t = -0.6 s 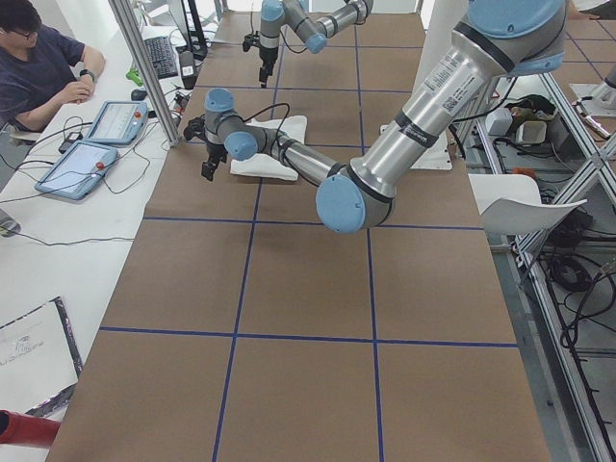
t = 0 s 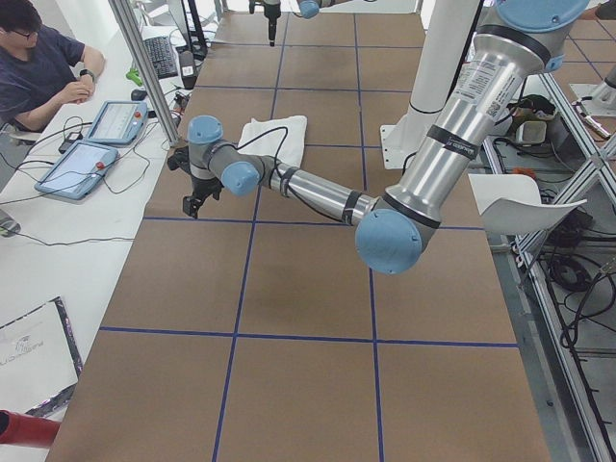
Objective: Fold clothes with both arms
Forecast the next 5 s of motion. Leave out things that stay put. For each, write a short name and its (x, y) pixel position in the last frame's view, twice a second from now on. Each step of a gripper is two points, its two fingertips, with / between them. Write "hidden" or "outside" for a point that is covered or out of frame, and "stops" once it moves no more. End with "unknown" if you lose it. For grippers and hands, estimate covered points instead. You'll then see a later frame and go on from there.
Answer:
robot's left gripper: (196, 215)/(216, 199) (202, 266)/(223, 243) (212, 293)/(231, 266) (245, 320)/(261, 289) (256, 332)/(270, 300) (257, 332)/(269, 299) (260, 332)/(271, 299) (259, 328)/(271, 295) (262, 330)/(273, 297) stops
robot's right gripper: (273, 49)/(274, 38) (297, 20)/(295, 11) (312, 16)/(312, 8) stops

